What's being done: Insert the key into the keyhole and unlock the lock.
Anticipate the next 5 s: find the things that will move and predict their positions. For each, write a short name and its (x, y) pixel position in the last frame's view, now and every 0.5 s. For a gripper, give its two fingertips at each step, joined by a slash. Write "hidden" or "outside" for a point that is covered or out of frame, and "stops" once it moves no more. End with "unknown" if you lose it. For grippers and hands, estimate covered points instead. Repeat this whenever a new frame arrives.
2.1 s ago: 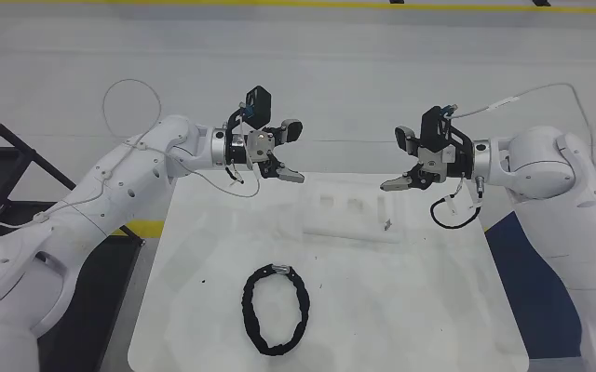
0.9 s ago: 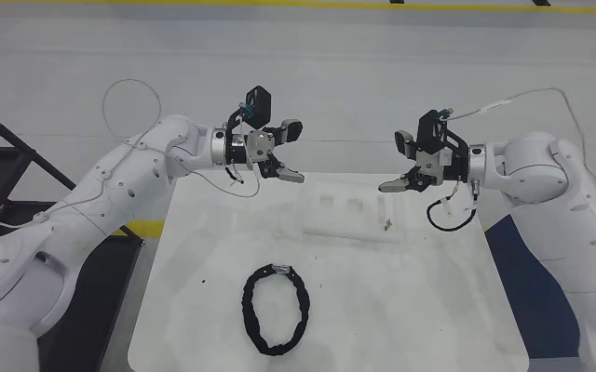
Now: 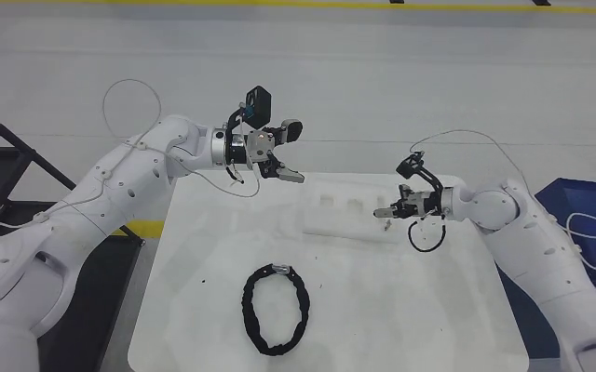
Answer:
small silver key: (387, 225) (387, 225) (387, 225) (387, 225) (387, 225) (387, 225) (386, 223) (385, 219) (385, 213) (388, 202) (390, 205)
robot's right gripper: (374, 216)/(397, 195) (366, 221)/(397, 214) (361, 227)/(396, 221) (362, 224)/(397, 216) (367, 228)/(397, 223) (377, 227)/(391, 225) (385, 227)/(385, 227) (389, 219)/(390, 219) (385, 215)/(385, 215) (392, 202)/(392, 202) (393, 204)/(393, 204)

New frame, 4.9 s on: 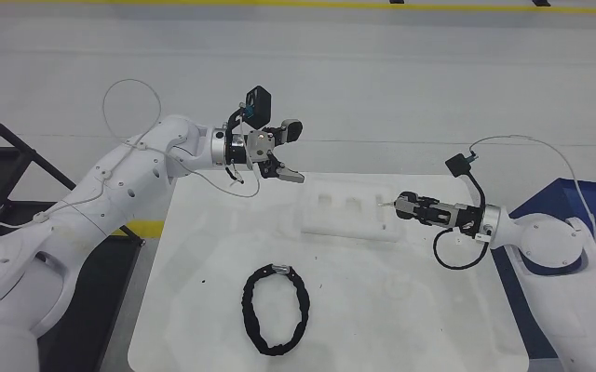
small silver key: (390, 205) (390, 205) (390, 205) (390, 205) (390, 205) (390, 205) (390, 205) (390, 205) (390, 205) (386, 209) (376, 235)
black chain lock: (276, 310) (276, 310) (276, 310) (276, 310) (276, 310) (276, 310) (276, 310) (276, 309) (276, 307) (282, 300) (303, 285)
robot's left gripper: (301, 127)/(303, 182) (293, 137)/(297, 188) (280, 185)/(280, 238) (274, 219)/(267, 272) (275, 223)/(267, 275) (272, 234)/(262, 286) (280, 241)/(266, 291) (284, 250)/(272, 290) (281, 268)/(280, 269) (297, 260)/(296, 262) (321, 255)/(321, 257)
robot's right gripper: (393, 204)/(393, 204) (393, 204)/(393, 204) (393, 204)/(393, 204) (393, 204)/(393, 204) (393, 204)/(393, 204) (393, 204)/(393, 204) (393, 204)/(393, 204) (393, 204)/(393, 204) (393, 204)/(393, 204) (393, 204)/(393, 204) (374, 236)/(375, 235)

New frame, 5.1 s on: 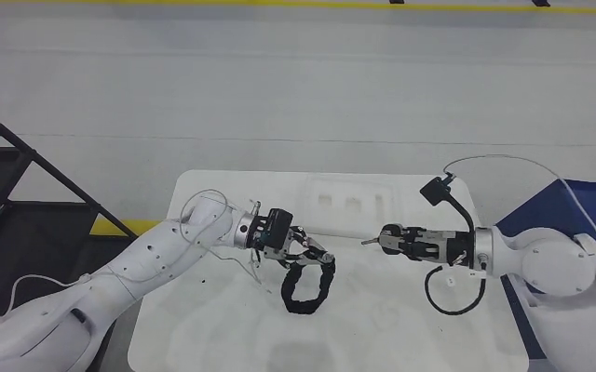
small silver key: (373, 241) (384, 242) (387, 236) (391, 236) stops
black chain lock: (308, 282) (334, 269) (344, 263) (353, 256) (360, 255) (362, 255) stops
robot's left gripper: (326, 256)/(326, 258) (349, 248)/(349, 251) (364, 240)/(363, 242) (365, 242)/(364, 244) (380, 237)/(380, 239) (382, 235)/(382, 237) (383, 234)/(383, 236) (384, 233)/(383, 235) (385, 234)/(384, 236) stops
robot's right gripper: (377, 240)/(377, 239) (388, 242)/(388, 241) (392, 235)/(393, 235) (393, 236)/(393, 236) (398, 236)/(399, 236) (399, 234)/(400, 233) (398, 234)/(398, 234) (397, 234)/(398, 234) (397, 233)/(398, 233) (395, 234)/(396, 234) (391, 235)/(392, 235)

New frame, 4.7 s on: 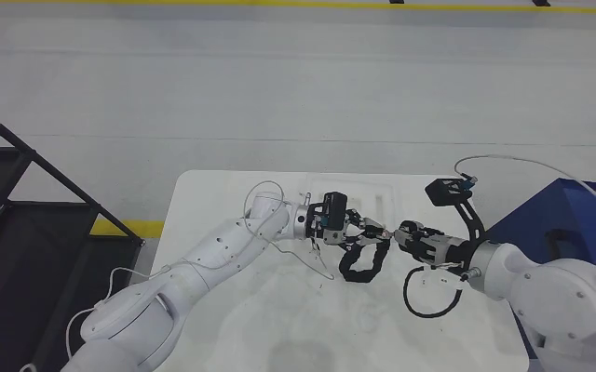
small silver key: (394, 235) (395, 235) (399, 235) (397, 228) (393, 225) (390, 224) (387, 223) (386, 229) (386, 237) hidden hidden
robot's left gripper: (385, 233)/(385, 235) (388, 236)/(388, 238) (387, 237)/(387, 239) (383, 236)/(382, 238) (376, 232)/(376, 234) (374, 232)/(373, 233) (376, 230)/(376, 231) (377, 234)/(377, 235) (377, 240)/(377, 242) stops
robot's right gripper: (394, 234)/(394, 234) (391, 235)/(392, 235) (374, 242)/(418, 222) (384, 286)/(417, 235) (384, 286)/(416, 232) (381, 285)/(400, 215) (372, 292)/(389, 221) (379, 282)/(398, 212) (384, 274)/(396, 211) (384, 251)/(389, 230) (384, 242)/(384, 240)

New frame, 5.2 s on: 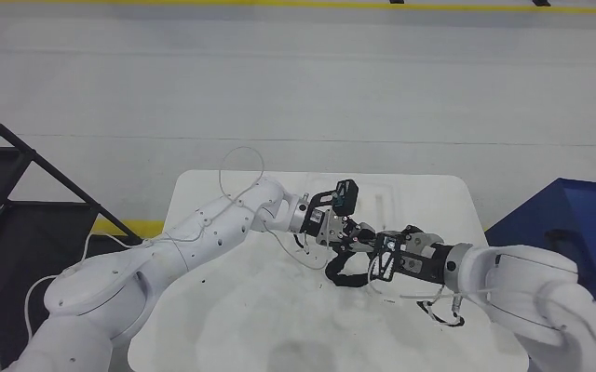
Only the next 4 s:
small silver key: hidden hidden (380, 240) (360, 248) (346, 261) (346, 266) stops
black chain lock: (354, 262) (352, 265) (361, 272) (351, 274) (346, 279) stops
robot's left gripper: (376, 243)/(376, 245) (376, 243)/(376, 244) (373, 242)/(373, 244) (344, 249)/(344, 250) (329, 258)/(329, 265) (332, 211)/(327, 260) (316, 152)/(313, 211) (326, 128)/(322, 189) (326, 126)/(323, 187)
robot's right gripper: (378, 242)/(378, 241) (375, 240)/(375, 239) (373, 238)/(379, 226) (380, 262)/(405, 208) (377, 265)/(400, 212) (374, 261)/(388, 206) (388, 230)/(393, 175) (387, 195)/(391, 143) (388, 193)/(392, 140)

